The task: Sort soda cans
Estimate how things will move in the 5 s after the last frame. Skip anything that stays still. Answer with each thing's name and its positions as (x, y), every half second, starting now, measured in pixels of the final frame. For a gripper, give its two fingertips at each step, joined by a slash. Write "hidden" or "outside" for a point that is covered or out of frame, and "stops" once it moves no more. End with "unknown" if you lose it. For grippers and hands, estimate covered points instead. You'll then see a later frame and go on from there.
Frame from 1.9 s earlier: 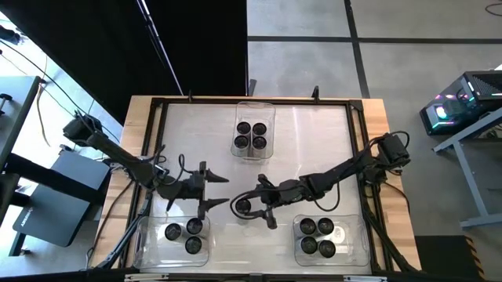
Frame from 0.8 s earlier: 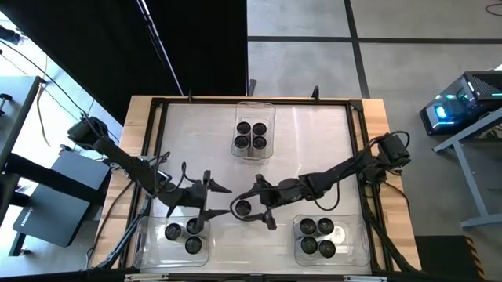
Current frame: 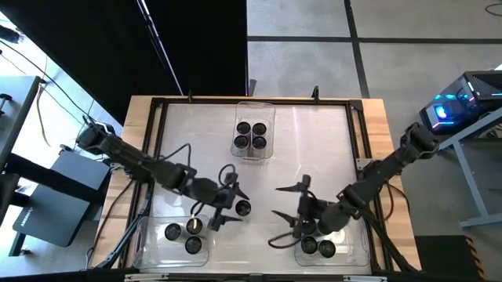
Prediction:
silver can with black top: (243, 208) (243, 208) (243, 208) (243, 210) (238, 216) (207, 234) (185, 244) (169, 250) (171, 249) (172, 248) (175, 248)
robot's left gripper: (249, 201)/(242, 221) (252, 196)/(247, 215) (249, 197)/(245, 217) (248, 203)/(244, 222) (254, 205)/(249, 219) (225, 225)/(216, 243) (187, 243)/(183, 263) (173, 243)/(172, 261) (173, 237)/(173, 254) (179, 241)/(179, 258) (181, 240)/(181, 257)

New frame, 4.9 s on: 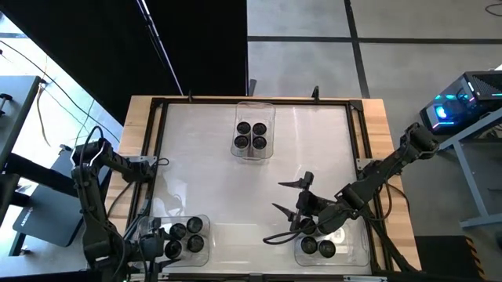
silver can with black top: (175, 248) (175, 248) (175, 248) (174, 243) (179, 237) stops
silver can with black top: (180, 230) (180, 230) (180, 230) (181, 222) (182, 215) stops
clear plastic bin: (173, 240) (173, 240) (173, 240) (174, 239) (177, 231) stops
robot's left gripper: (181, 240)/(181, 257) (181, 240)/(180, 257) (181, 239)/(180, 256) (181, 234)/(179, 251) (185, 230)/(183, 247) (185, 228)/(184, 248) (183, 229)/(180, 251) (194, 191)/(194, 212) (203, 165)/(204, 183) (209, 163)/(213, 179) (212, 165)/(215, 181)
robot's right gripper: (272, 203)/(278, 184) (272, 203)/(278, 184) (272, 203)/(278, 184) (272, 203)/(278, 184) (272, 203)/(278, 184) (272, 204)/(278, 185) (272, 205)/(277, 186) (282, 203)/(285, 182) (290, 195)/(293, 176) (303, 211)/(305, 192) (307, 249)/(314, 232)

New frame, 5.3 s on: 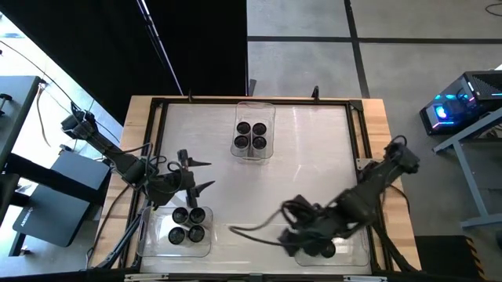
robot's right gripper: (281, 240)/(293, 228) (258, 249)/(275, 242) (268, 246)/(285, 238) (275, 242)/(292, 235) (276, 245)/(292, 237) (276, 248)/(290, 235) (279, 252)/(291, 238) (276, 245)/(290, 232) (285, 245)/(299, 238) (289, 243)/(302, 236) (281, 245)/(291, 239)

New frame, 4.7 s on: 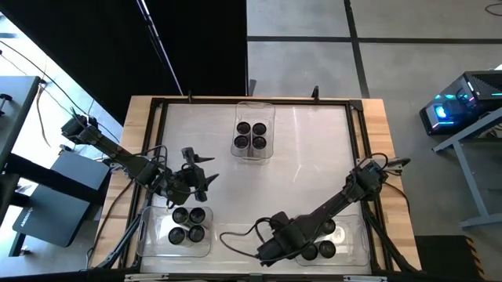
silver can with black top: hidden hidden hidden hidden (288, 217) (281, 213) (278, 207) (282, 203) (275, 197) stops
silver can with black top: (325, 226) (324, 227) (324, 227) (314, 219) (304, 211) (296, 206) (289, 196) (291, 190) (282, 183) stops
silver can with black top: (308, 250) (307, 250) (307, 248) (302, 244) (297, 240) (292, 237) hidden (298, 211) (293, 204) stops
silver can with black top: (325, 248) (323, 248) (323, 248) (318, 240) (312, 232) (306, 224) (304, 208) (308, 198) (301, 190) stops
clear plastic bin: (330, 240) (329, 241) (329, 241) (321, 232) (313, 223) (305, 217) (298, 201) (300, 192) (291, 185) stops
robot's right gripper: (282, 246)/(295, 239) (283, 242)/(291, 238) (287, 237)/(293, 234) (288, 234)/(290, 234) (278, 232)/(278, 232) (270, 230)/(270, 229) (276, 226)/(276, 225) (284, 220)/(284, 220) (280, 215)/(280, 215) (279, 222)/(280, 215) (279, 232)/(280, 224)

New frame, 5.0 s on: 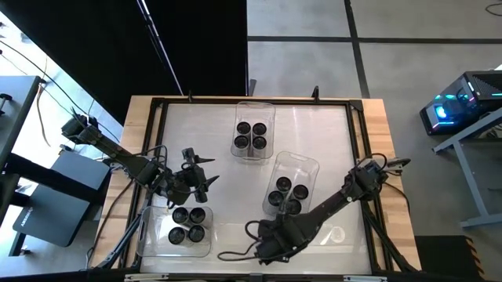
silver can with black top: (275, 199) (275, 199) (275, 199) (275, 199) (278, 198) (285, 184) (288, 159) (286, 148) (282, 147) (282, 141) (282, 137)
silver can with black top: (282, 186) (282, 186) (282, 186) (282, 186) (285, 184) (289, 170) (292, 145) (290, 134) (287, 134) (286, 128) (286, 125)
silver can with black top: (292, 207) (292, 207) (292, 207) (292, 207) (295, 205) (302, 188) (305, 162) (303, 150) (299, 149) (298, 143) (298, 139)
silver can with black top: (300, 193) (300, 193) (300, 193) (300, 193) (302, 191) (306, 174) (307, 149) (305, 138) (302, 137) (301, 131) (301, 127)
clear plastic bin: (291, 186) (291, 186) (291, 186) (291, 186) (292, 184) (296, 170) (298, 146) (296, 136) (293, 135) (292, 129) (292, 126)
robot's right gripper: (279, 232)/(280, 224) (278, 230)/(280, 220) (275, 225)/(278, 215) (280, 221)/(281, 219) (285, 216)/(285, 216) (293, 201)/(293, 201) (298, 174)/(298, 174) (288, 159)/(288, 159) (288, 161)/(288, 161) (291, 155)/(291, 155) (290, 149)/(290, 148)

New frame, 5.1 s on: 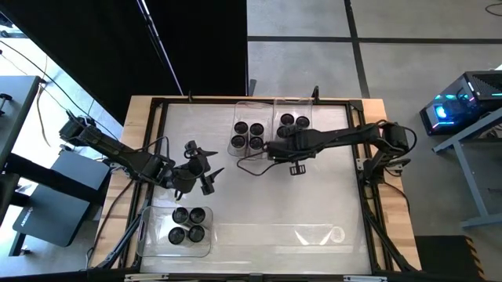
silver can with black top: (179, 234) (179, 234) (179, 234) (179, 234) (179, 234) (179, 234) (179, 234) (179, 234) (179, 234) (180, 230) (188, 210)
silver can with black top: (182, 215) (182, 215) (182, 215) (182, 215) (182, 215) (182, 215) (182, 215) (182, 215) (182, 215) (184, 211) (196, 191)
silver can with black top: (198, 215) (198, 215) (198, 215) (198, 215) (198, 215) (198, 215) (198, 215) (198, 215) (198, 215) (200, 212) (209, 197)
silver can with black top: (198, 233) (198, 233) (198, 233) (198, 233) (198, 233) (198, 233) (198, 233) (198, 233) (198, 233) (199, 229) (205, 213)
silver can with black top: (256, 146) (256, 146) (256, 146) (258, 143) (260, 139) stops
clear plastic bin: (177, 231) (177, 231) (177, 231) (177, 231) (177, 231) (177, 231) (177, 231) (177, 231) (177, 231) (179, 226) (189, 202)
robot's left gripper: (218, 153)/(224, 167) (217, 153)/(223, 166) (215, 167)/(219, 178) (228, 157)/(231, 165) (235, 148)/(238, 154) (234, 152)/(236, 158) (217, 171)/(218, 177) (202, 185)/(203, 188) (190, 174)/(191, 176) stops
robot's right gripper: (290, 150)/(290, 146) (283, 152)/(282, 146) (259, 196)/(259, 191) (247, 174)/(247, 174) (255, 157)/(255, 157) (257, 152)/(257, 152) (244, 195)/(244, 195) (233, 226)/(229, 221) (221, 234)/(212, 229) (212, 230)/(207, 227) (211, 218)/(211, 218)

